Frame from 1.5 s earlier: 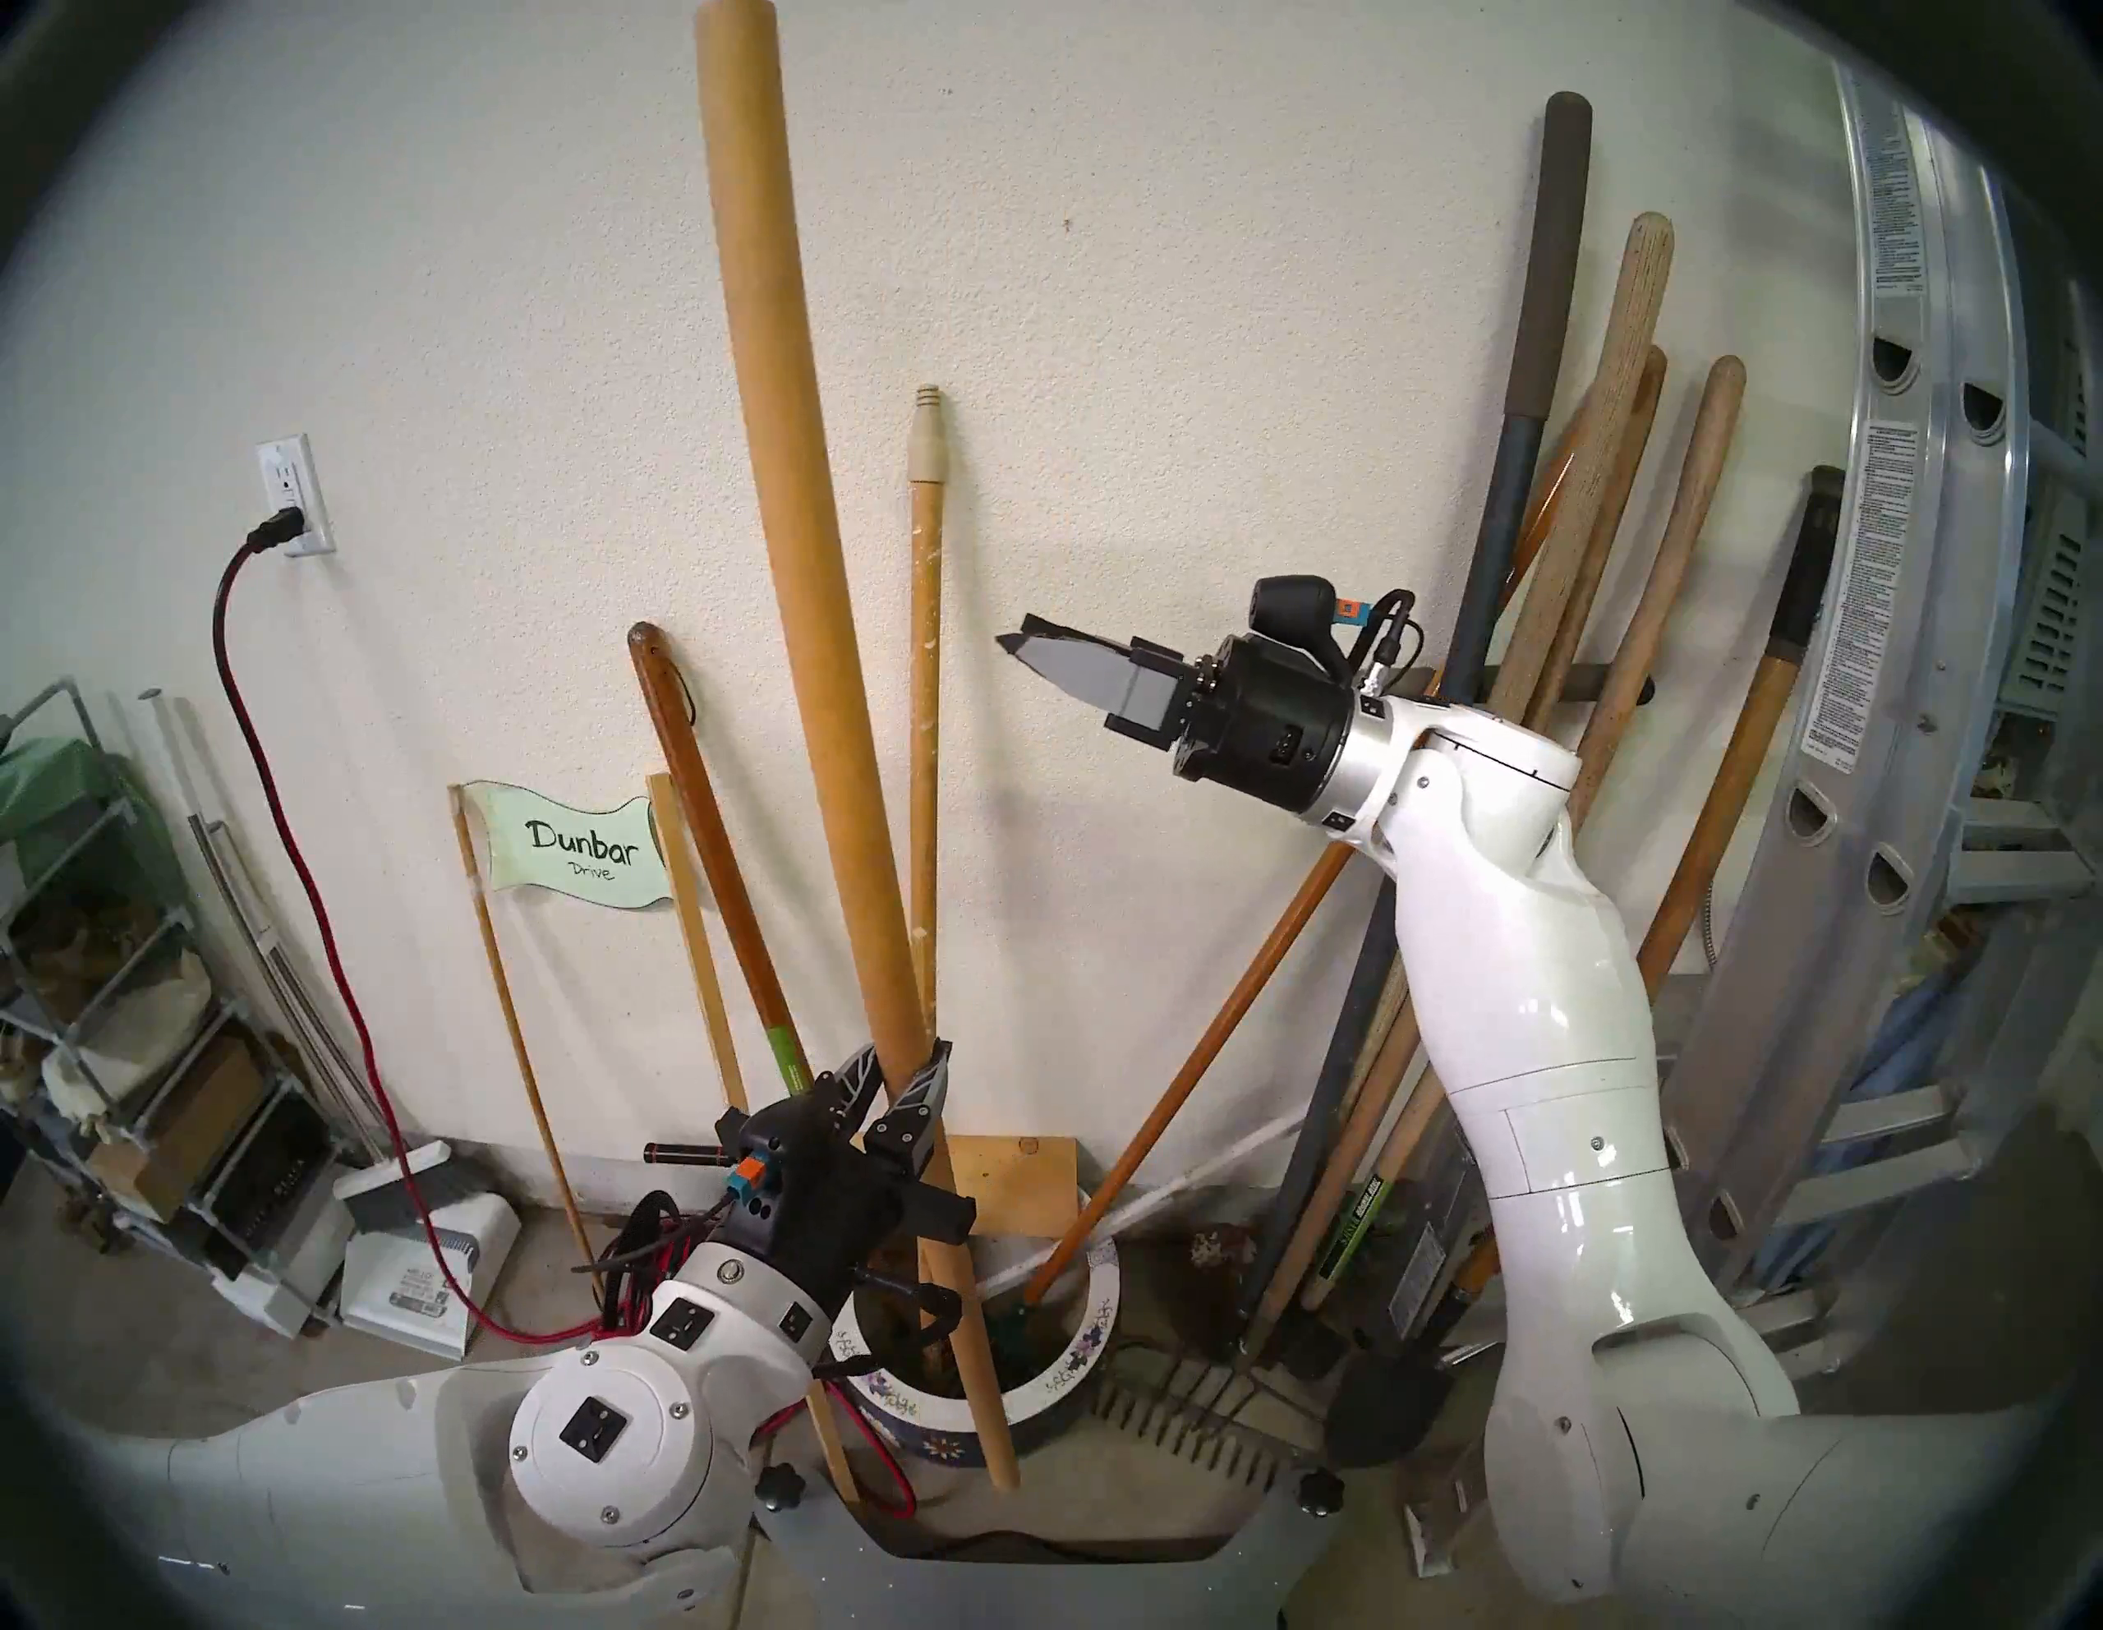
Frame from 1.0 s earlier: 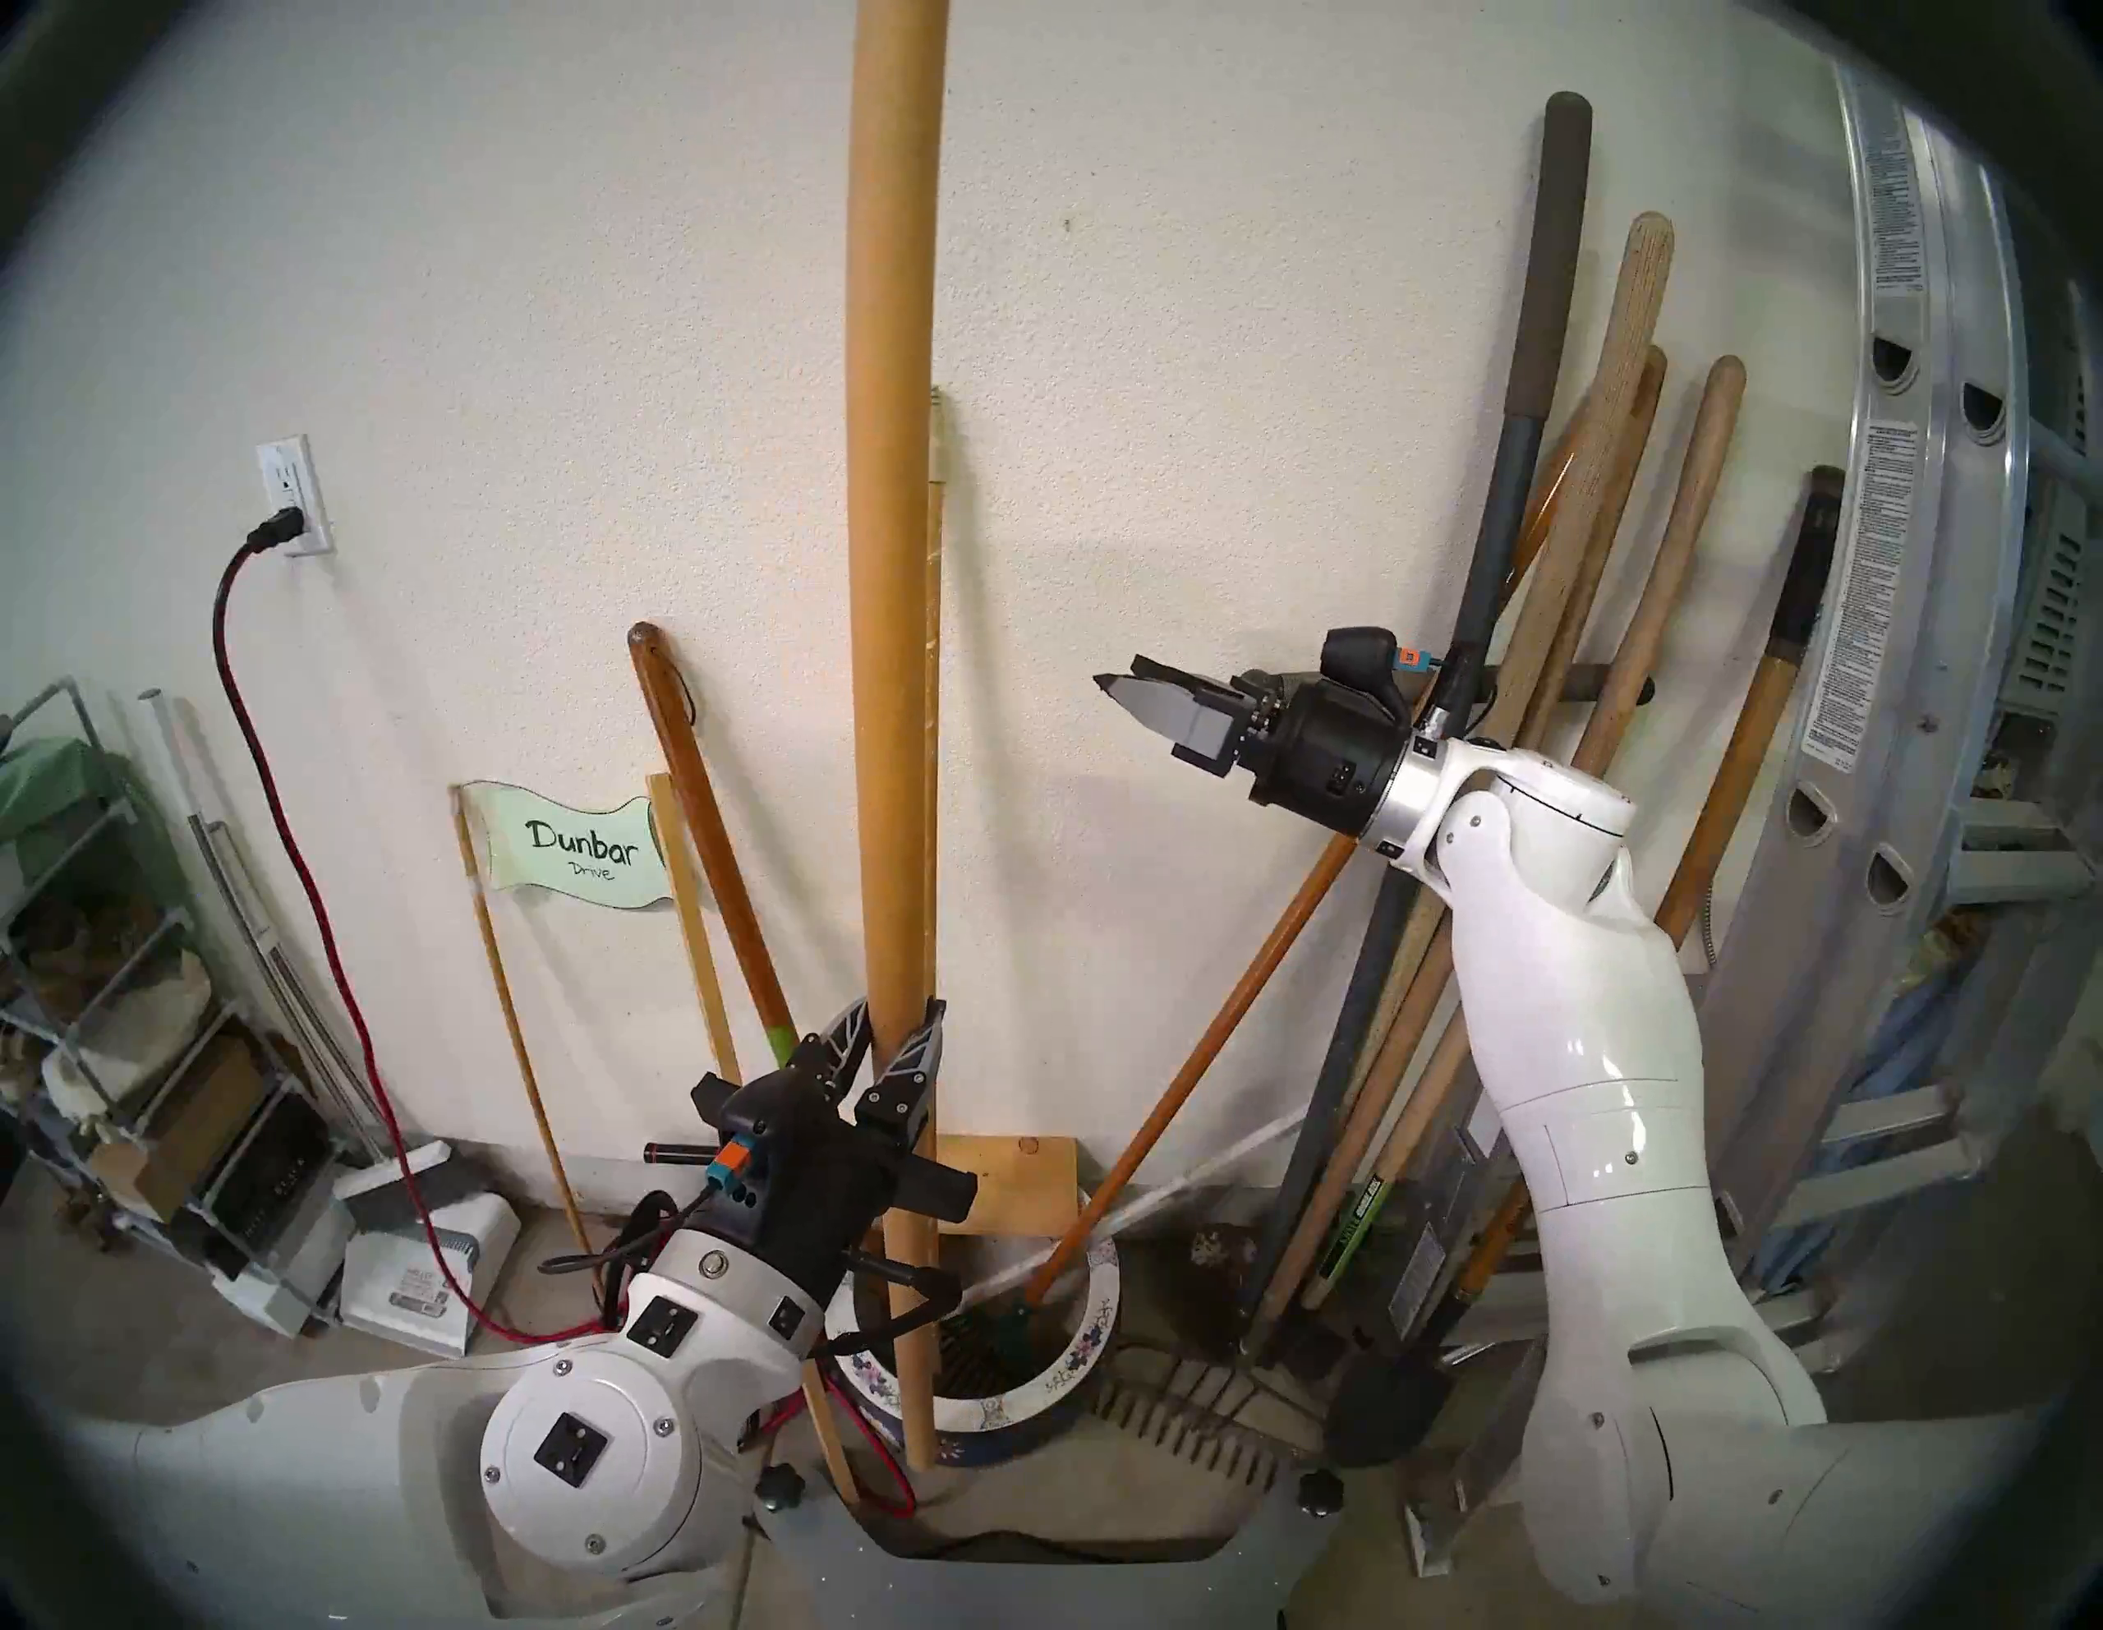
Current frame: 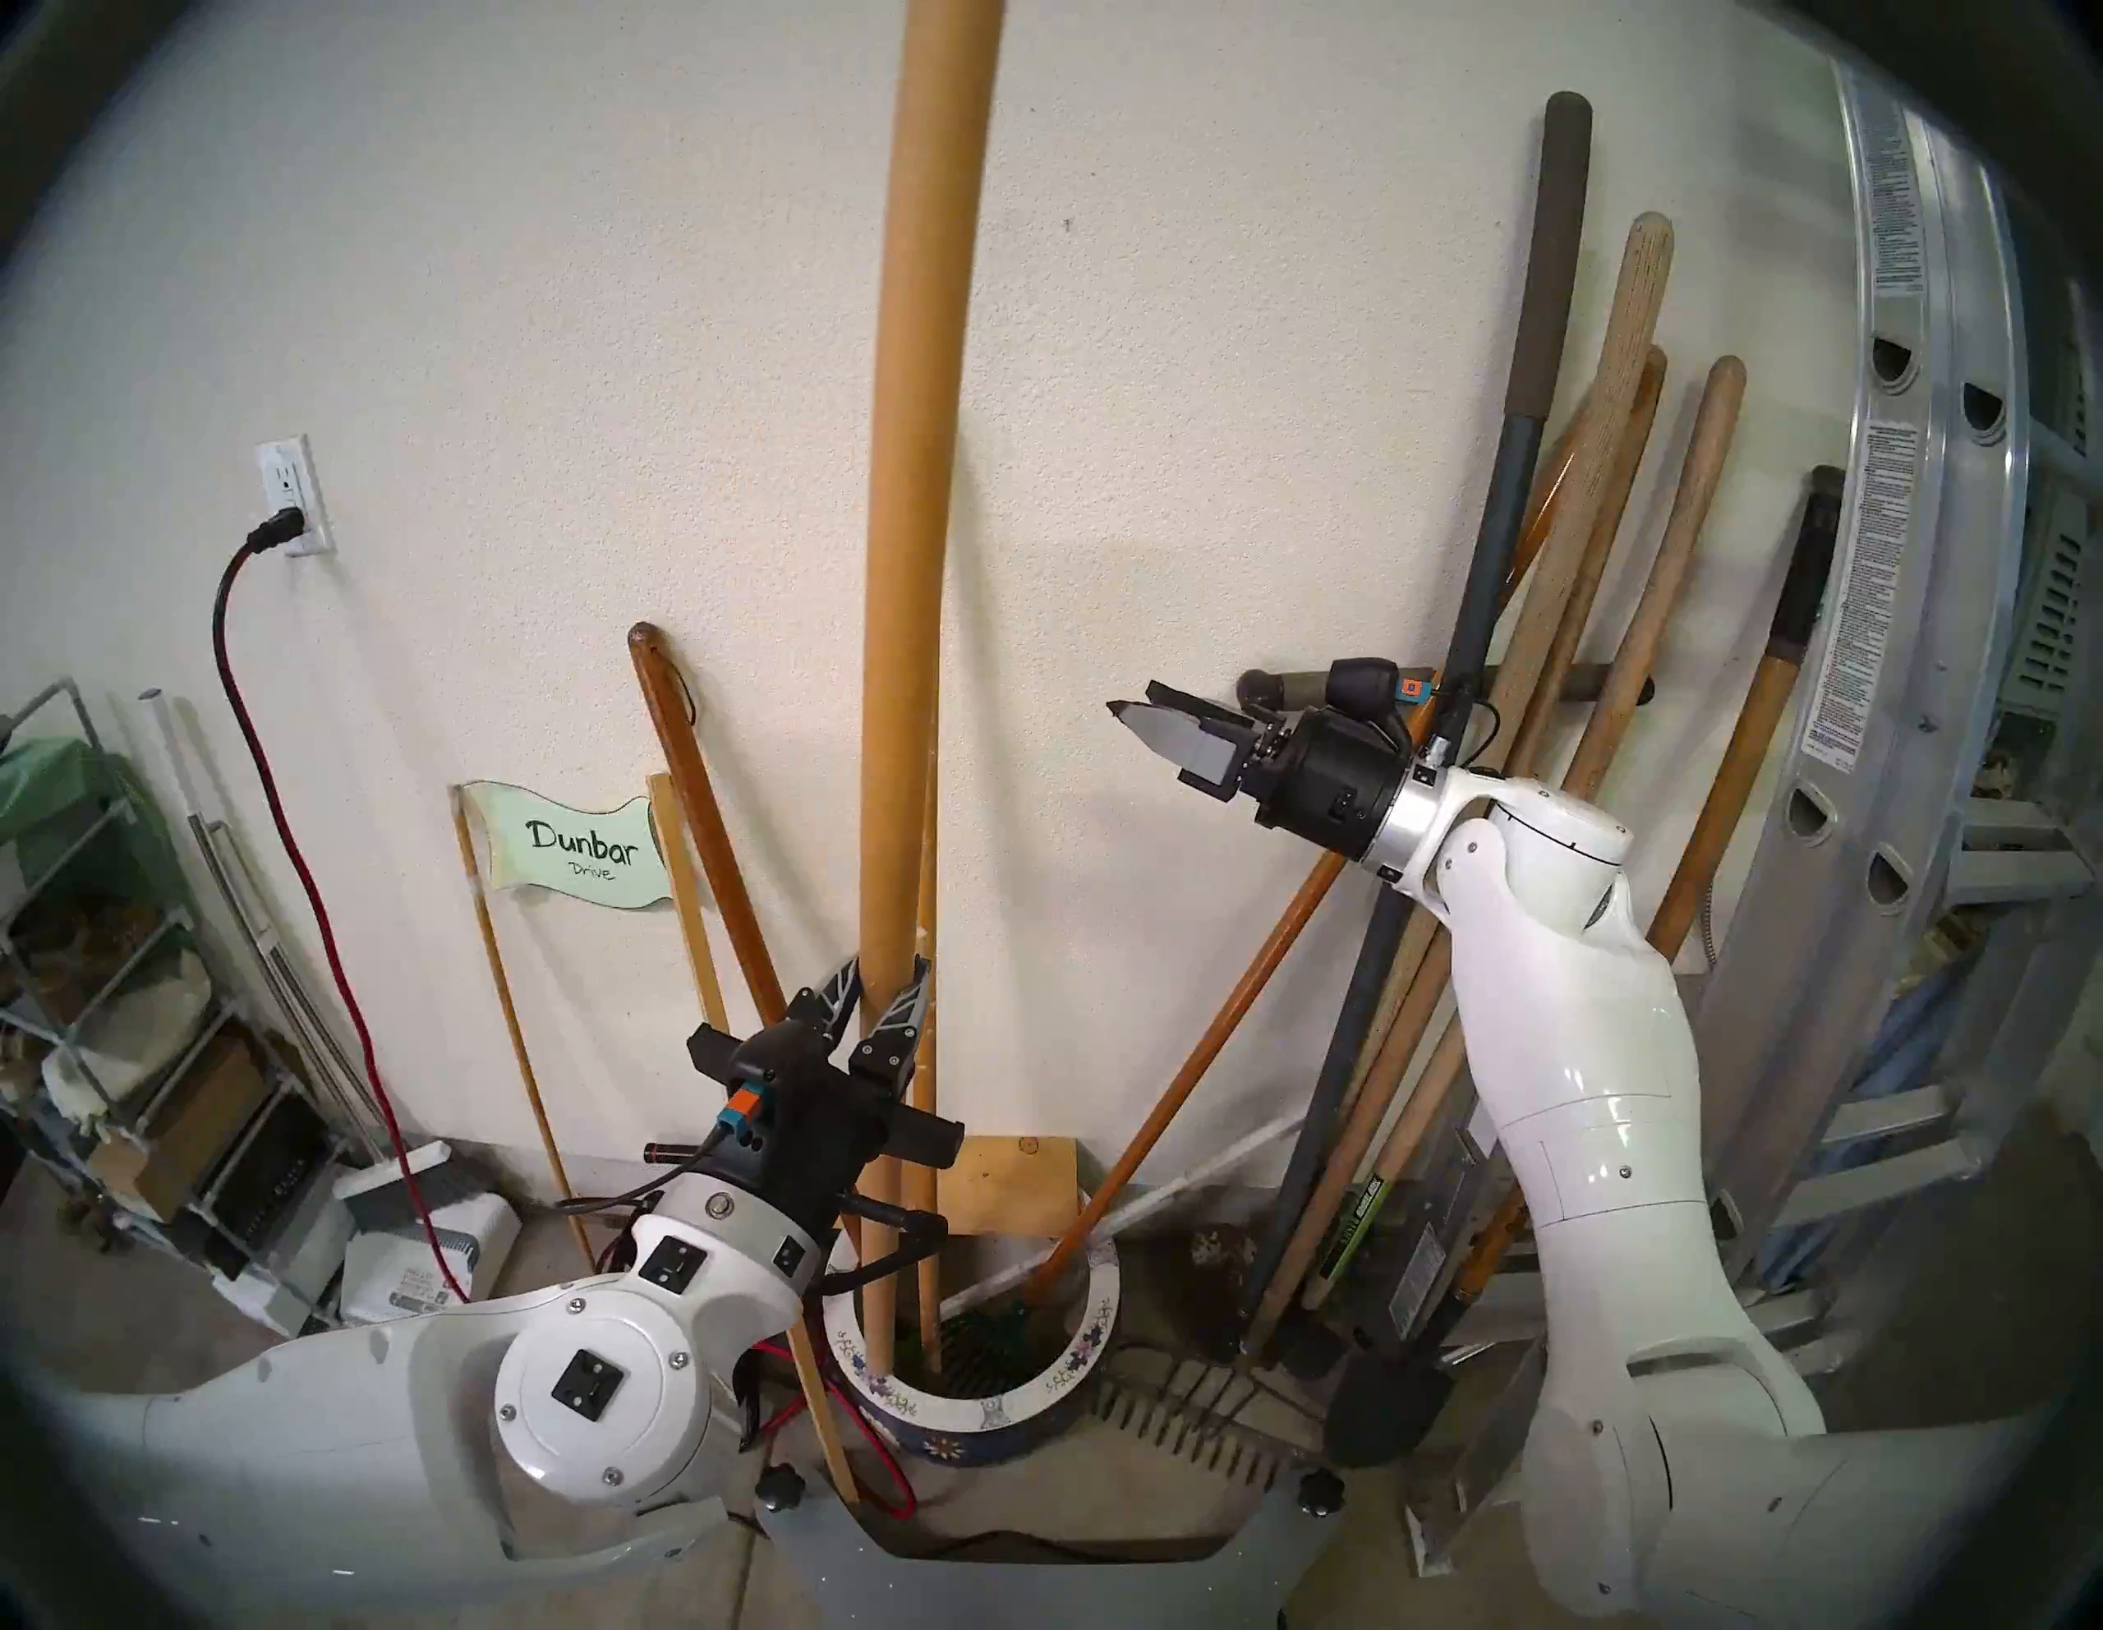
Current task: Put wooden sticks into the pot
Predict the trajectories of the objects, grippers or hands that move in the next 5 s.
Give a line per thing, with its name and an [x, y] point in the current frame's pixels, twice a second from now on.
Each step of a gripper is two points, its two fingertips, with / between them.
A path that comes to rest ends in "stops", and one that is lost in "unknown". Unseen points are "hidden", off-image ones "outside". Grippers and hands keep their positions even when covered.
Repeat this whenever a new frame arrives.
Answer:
thick wooden stick: [900, 684] [890, 678] [879, 672] [902, 709] [932, 757] [963, 805] [997, 844] [1021, 879] [1002, 904] [1002, 913] [1016, 941]
robot's left gripper: [896, 949]/[930, 961] [907, 938]/[941, 948] [904, 909]/[939, 918] [943, 969]/[975, 977] [960, 999]/[990, 1008] [958, 1012]/[986, 1020] [998, 1032]/[1023, 1041] [986, 1041]/[1009, 1050] [991, 1045]/[1013, 1052] [1000, 1029]/[1021, 1035] [1007, 1056]/[1027, 1062]
robot's right gripper: [1152, 696]/[1117, 705] [1158, 693]/[1122, 702] [1163, 693]/[1127, 701] [1172, 681]/[1138, 689] [1162, 692]/[1128, 699] [1167, 677]/[1131, 684] [1205, 648]/[1171, 650] [1225, 629]/[1194, 631] [1219, 627]/[1187, 630] [1222, 626]/[1188, 628] [1237, 620]/[1201, 621]

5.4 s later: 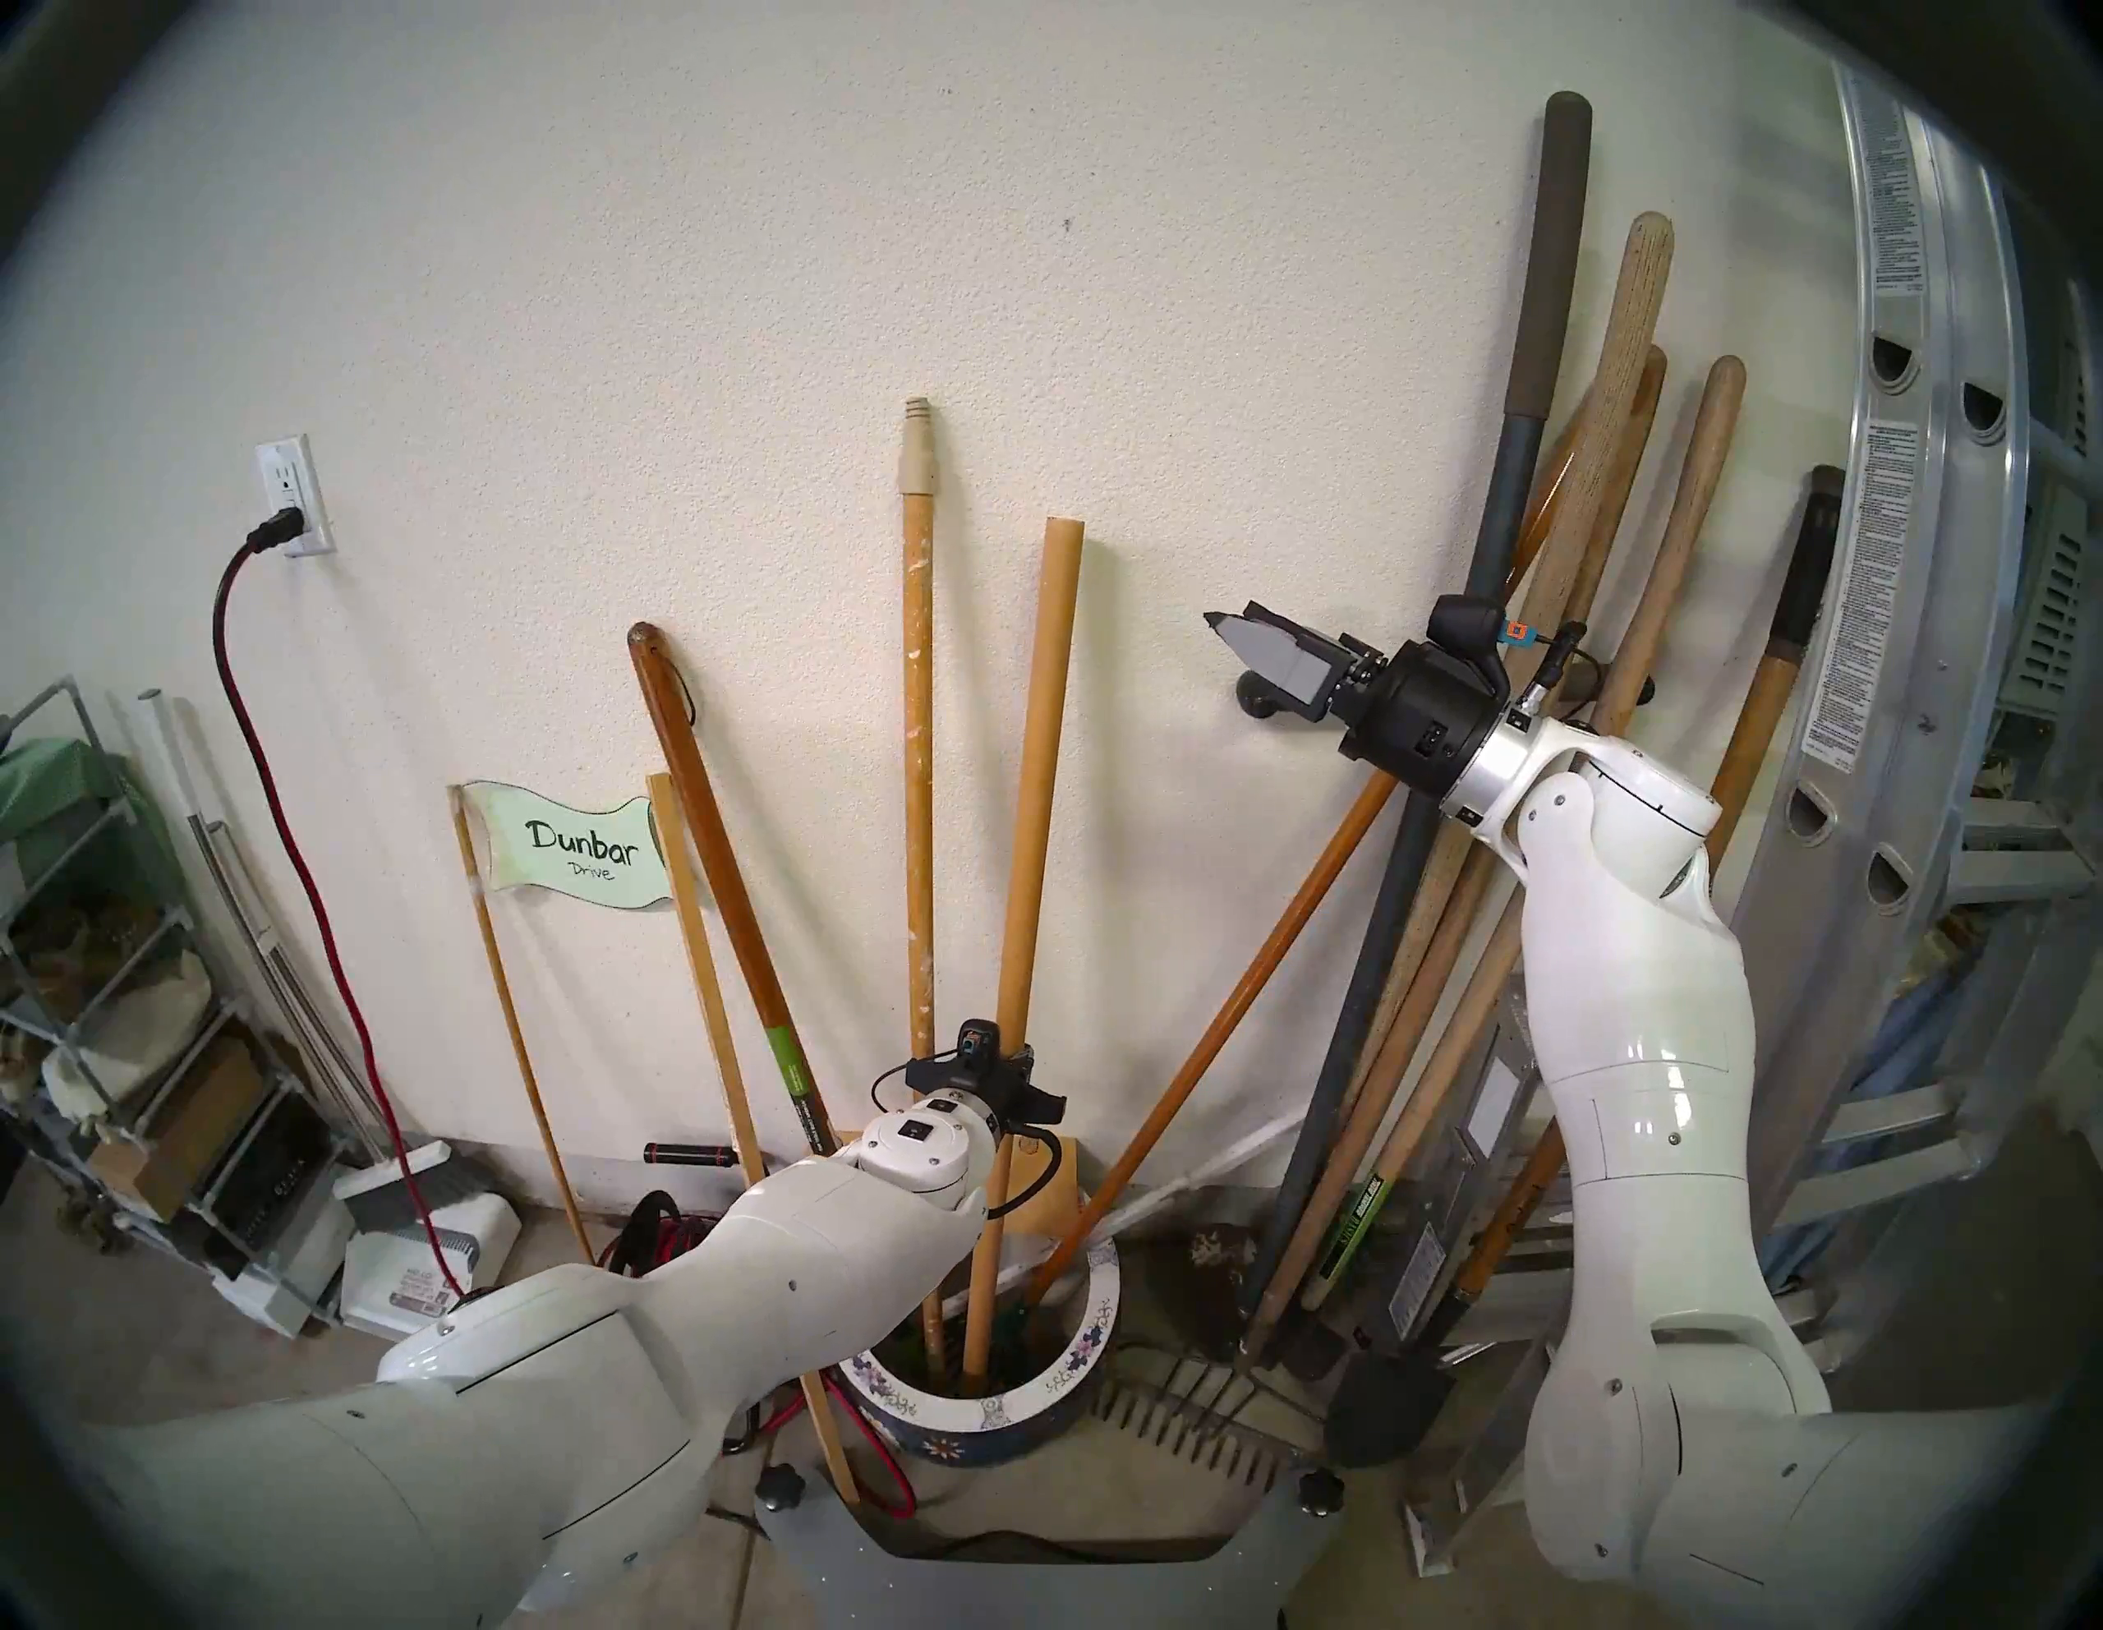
robot's left gripper: [1009, 1043]/[1029, 1048] [1005, 1038]/[1032, 1044] [967, 1045]/[1036, 1059] [962, 1036]/[1033, 1050] [968, 1029]/[1042, 1042] [982, 1020]/[1057, 1039] [1003, 1020]/[1081, 1047] [985, 993]/[1068, 1023] [956, 958]/[1046, 991] [930, 984]/[1025, 1025] [886, 1064]/[987, 1111]
robot's right gripper: [1251, 617]/[1216, 616] [1257, 624]/[1222, 624] [1252, 617]/[1219, 618] [1252, 612]/[1219, 613] [1247, 615]/[1214, 617] [1243, 617]/[1211, 618] [1233, 616]/[1201, 615] [1220, 635]/[1188, 633] [1230, 692]/[1194, 695] [1248, 757]/[1208, 765] [1256, 823]/[1211, 837]

